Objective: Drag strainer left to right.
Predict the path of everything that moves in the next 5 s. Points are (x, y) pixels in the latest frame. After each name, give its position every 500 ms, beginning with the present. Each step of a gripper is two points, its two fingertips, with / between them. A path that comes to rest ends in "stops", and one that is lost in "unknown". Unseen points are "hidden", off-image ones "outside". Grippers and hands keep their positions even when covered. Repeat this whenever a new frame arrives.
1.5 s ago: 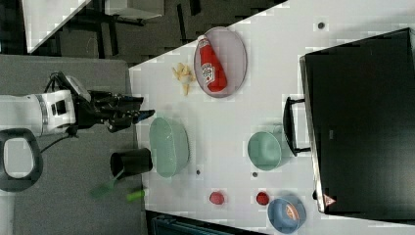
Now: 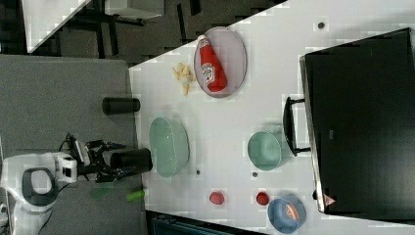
green oval strainer: (169, 147) (169, 147) (170, 146) (172, 145) (174, 144) (177, 144) (191, 139) (206, 135) (218, 132) (221, 133) (224, 134)
black robot gripper: (126, 146)/(135, 169) (146, 147)/(150, 169) (168, 140)/(171, 163) (179, 133)/(183, 158) (180, 133)/(184, 158) (181, 133)/(185, 159) (196, 128)/(200, 155) (213, 122)/(216, 151) (224, 117)/(228, 146) (222, 114)/(228, 141) (220, 111)/(228, 136)

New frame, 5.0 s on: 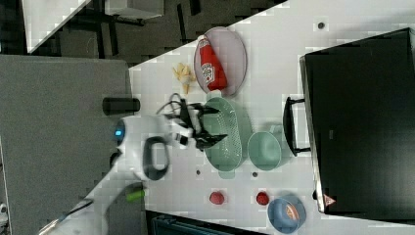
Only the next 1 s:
black robot gripper: (220, 111)/(228, 136) (177, 97)/(190, 119) (144, 87)/(161, 106)

